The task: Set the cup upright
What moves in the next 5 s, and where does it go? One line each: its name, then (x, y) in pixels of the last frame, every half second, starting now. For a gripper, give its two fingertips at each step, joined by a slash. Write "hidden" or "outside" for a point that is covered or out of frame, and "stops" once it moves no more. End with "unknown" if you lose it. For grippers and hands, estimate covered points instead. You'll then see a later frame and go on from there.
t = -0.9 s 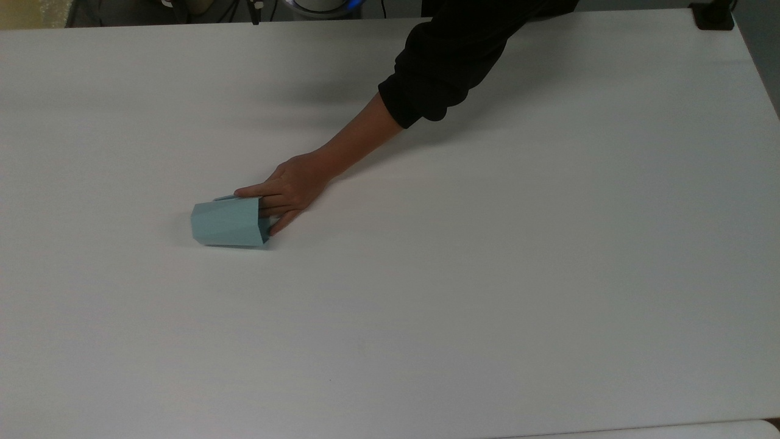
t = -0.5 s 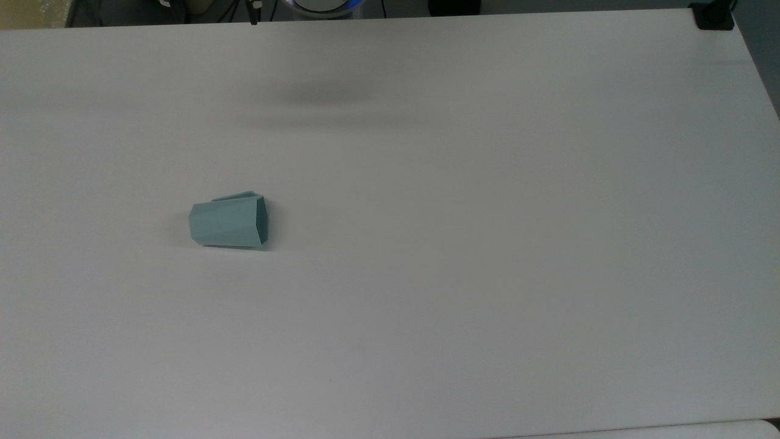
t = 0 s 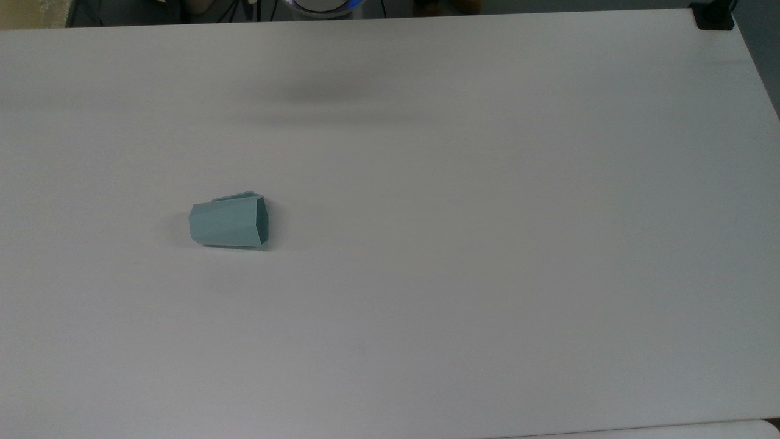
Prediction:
teal hexagonal cup: (229, 222) (229, 222) (229, 222) (229, 222) (229, 222) (229, 222) (229, 222) (227, 225) (232, 207) (256, 163) (284, 136)
robot gripper: (249, 18)/(321, 0) (236, 60)/(306, 70) (243, 112)/(304, 142) (269, 166)/(311, 190) (245, 192)/(283, 212) (225, 202)/(260, 221) (222, 212)/(237, 221) (221, 217)/(228, 222) (215, 201)/(221, 205) (228, 158)/(235, 161) (256, 135)/(263, 135)

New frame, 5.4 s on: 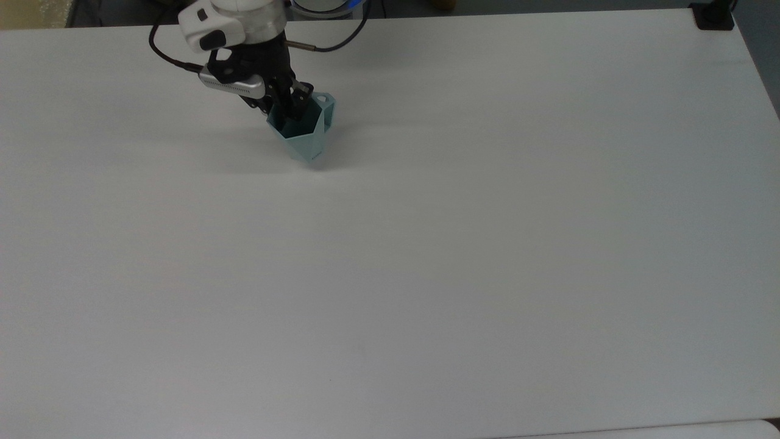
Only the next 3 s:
teal hexagonal cup: (303, 127) (306, 146) stops
robot gripper: (279, 132)/(286, 129) (283, 148)/(290, 147) (284, 150)/(291, 148) (279, 148)/(295, 150) (264, 137)/(303, 146) (240, 104)/(300, 117) (219, 66)/(288, 74)

